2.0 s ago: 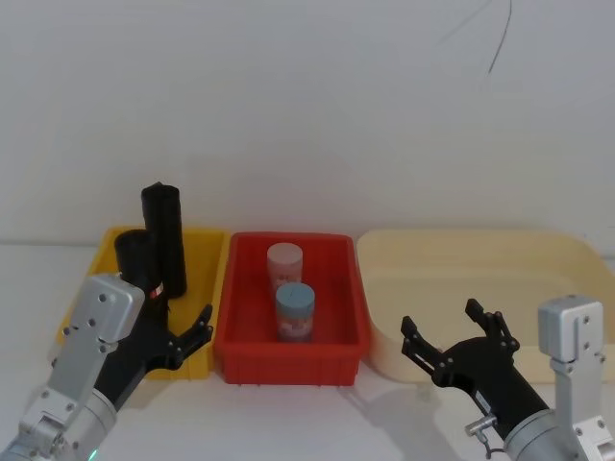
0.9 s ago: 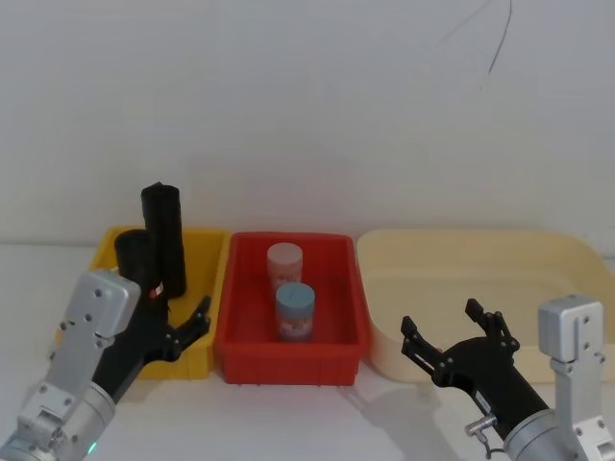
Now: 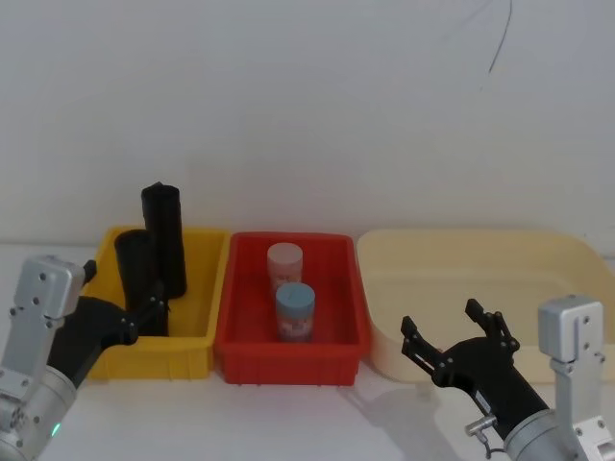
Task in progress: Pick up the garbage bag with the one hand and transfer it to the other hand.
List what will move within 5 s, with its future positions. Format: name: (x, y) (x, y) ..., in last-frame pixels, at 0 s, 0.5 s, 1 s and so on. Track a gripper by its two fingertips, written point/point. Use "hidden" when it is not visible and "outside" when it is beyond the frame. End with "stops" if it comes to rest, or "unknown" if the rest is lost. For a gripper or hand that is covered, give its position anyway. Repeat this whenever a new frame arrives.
black garbage bag roll: (142, 286) (142, 286) (142, 286) (142, 286) (145, 282) (170, 255) (219, 230) (290, 235) (345, 257) (356, 264) (358, 266)
robot's left gripper: (95, 263)/(159, 285) (96, 261)/(159, 281) (108, 255)/(168, 273) (119, 247)/(169, 260) (132, 244)/(162, 251) (158, 210)/(182, 218) (208, 181)/(231, 190) (287, 183)/(308, 195) (354, 210)/(373, 225) (363, 217)/(382, 232) (363, 217)/(382, 232)

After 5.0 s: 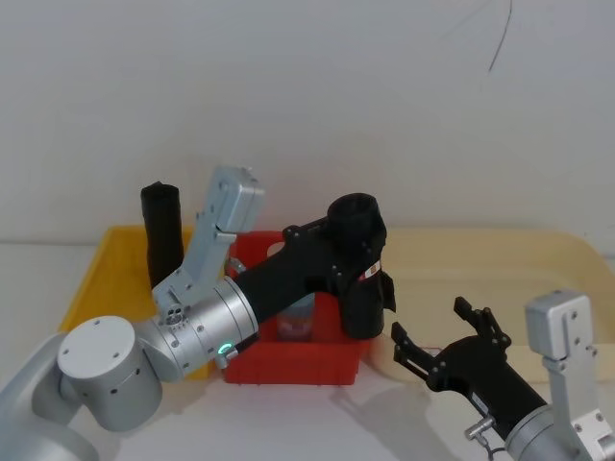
black garbage bag roll: (358, 266) (358, 266) (357, 266) (354, 264) (355, 265) (355, 265) (355, 265) (360, 261) (374, 247) (436, 228) (485, 257)
robot's left gripper: (363, 217)/(382, 232) (363, 217)/(382, 232) (363, 217)/(382, 232) (363, 217)/(382, 232) (363, 217)/(382, 232) (363, 217)/(382, 232) (363, 217)/(382, 232) (361, 215)/(385, 234) (351, 208)/(395, 242) stops
robot's right gripper: (394, 330)/(454, 304) (357, 338)/(412, 299) (323, 335)/(374, 290) (321, 328)/(371, 283) (333, 325)/(383, 283) (325, 320)/(374, 280) (324, 299)/(361, 271) (334, 284)/(360, 266) (346, 272)/(372, 255) (410, 252)/(437, 239) (486, 244)/(524, 231)

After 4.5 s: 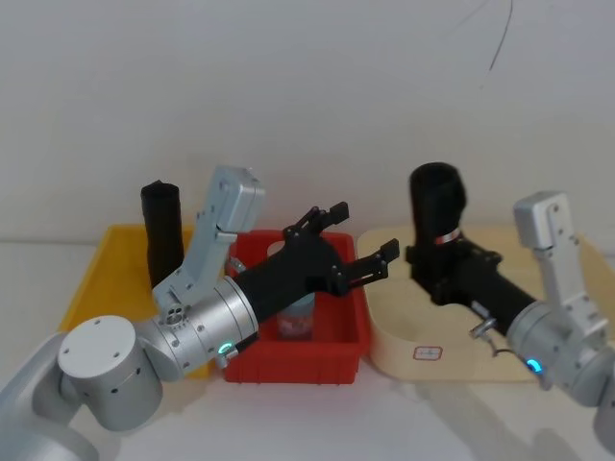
black garbage bag roll: (436, 228) (485, 257) (533, 287) (523, 287) stops
robot's left gripper: (349, 206)/(397, 245) (349, 206)/(397, 245) (341, 205)/(390, 243) (287, 199)/(339, 232) (215, 209)/(271, 236) (173, 231)/(230, 254) (160, 238)/(217, 261) (156, 240)/(214, 263) stops
robot's right gripper: (410, 252)/(437, 239) (486, 244)/(524, 231) (507, 236)/(562, 213) (463, 218)/(516, 184) (386, 234)/(433, 193) (311, 269)/(352, 229) (281, 278)/(322, 242) (273, 292)/(312, 258) (276, 298)/(313, 267) (279, 302)/(315, 272) (276, 309)/(312, 279)

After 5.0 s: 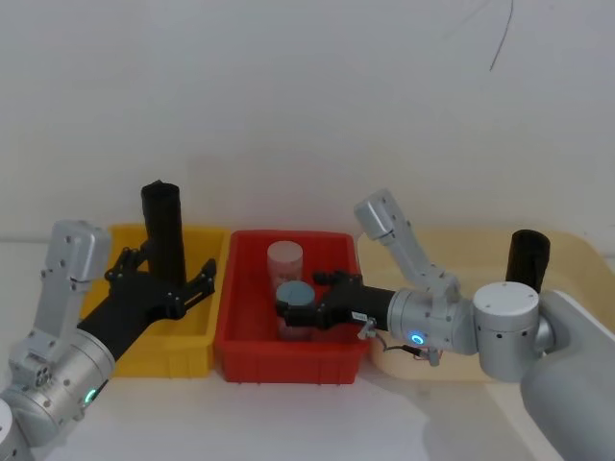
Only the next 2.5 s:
small jar with blue lid: (295, 311) (309, 287) (323, 262) (357, 227) (430, 227) (442, 314)
robot's right gripper: (276, 309)/(312, 279) (281, 308)/(307, 286) (294, 278)/(318, 259) (344, 220)/(372, 201) (413, 223)/(444, 205) (432, 262)/(468, 241)

